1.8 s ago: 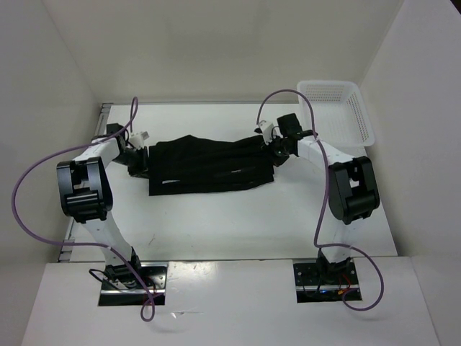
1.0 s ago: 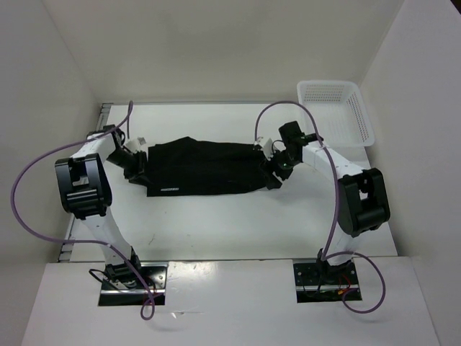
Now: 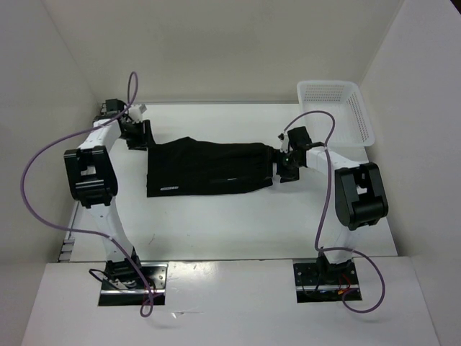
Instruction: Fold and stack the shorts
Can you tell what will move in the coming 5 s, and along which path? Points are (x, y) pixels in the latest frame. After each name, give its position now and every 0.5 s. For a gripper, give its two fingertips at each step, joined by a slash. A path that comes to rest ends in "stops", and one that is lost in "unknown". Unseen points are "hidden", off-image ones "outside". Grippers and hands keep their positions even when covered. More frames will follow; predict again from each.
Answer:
black shorts: (207, 168) (207, 168) (203, 167) (202, 167) (201, 167) (199, 167) (198, 167) (209, 167) (229, 158) (227, 155) (213, 159)
robot's left gripper: (147, 149)/(157, 148) (152, 149)/(157, 148) (150, 146)/(150, 146) (143, 148)/(151, 147) (141, 154)/(150, 153) (138, 155)/(148, 154) (134, 157)/(145, 155) (141, 156)/(152, 154) (168, 154)/(179, 155) (185, 149)/(186, 149) (190, 143)/(190, 143)
robot's right gripper: (262, 179)/(280, 181) (261, 180)/(277, 181) (260, 179)/(277, 180) (254, 173)/(270, 176) (256, 168)/(274, 176) (253, 178)/(266, 182) (258, 181)/(258, 181) (270, 167)/(270, 167) (292, 147)/(292, 147) (270, 131)/(270, 131) (206, 154)/(206, 154)

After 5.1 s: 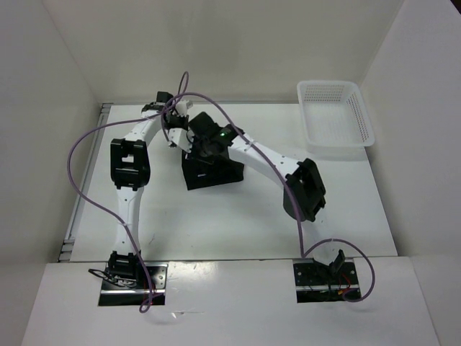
black shorts: (212, 159) (211, 159) (211, 160) (212, 160) (211, 159) (202, 155) (200, 155) (200, 155) (201, 158) (201, 165) (200, 166)
robot's left gripper: (191, 143)/(191, 143) (188, 141)/(194, 141) (156, 124)/(169, 125) (196, 139)/(206, 142) (201, 147)/(204, 148) (183, 141)/(184, 141) (175, 148)/(185, 147) (163, 145)/(178, 144) (175, 169)/(180, 169) (172, 179)/(181, 177) (161, 176)/(177, 173)
robot's right gripper: (202, 157)/(202, 157) (184, 162)/(188, 150) (186, 157)/(194, 141) (230, 166)/(238, 151) (232, 179)/(241, 163) (235, 176)/(236, 173) (236, 177)/(237, 174) (231, 166)/(233, 163) (224, 168)/(227, 164) (224, 184)/(226, 180) (242, 138)/(256, 127)

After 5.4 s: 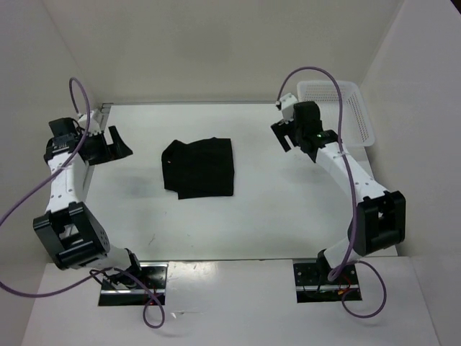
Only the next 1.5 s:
robot's left gripper: (114, 156)/(133, 152) (101, 162)/(122, 156) (89, 164)/(113, 158) unknown
robot's right gripper: (285, 140)/(306, 127) (301, 151)/(324, 138) (305, 164)/(328, 151) unknown

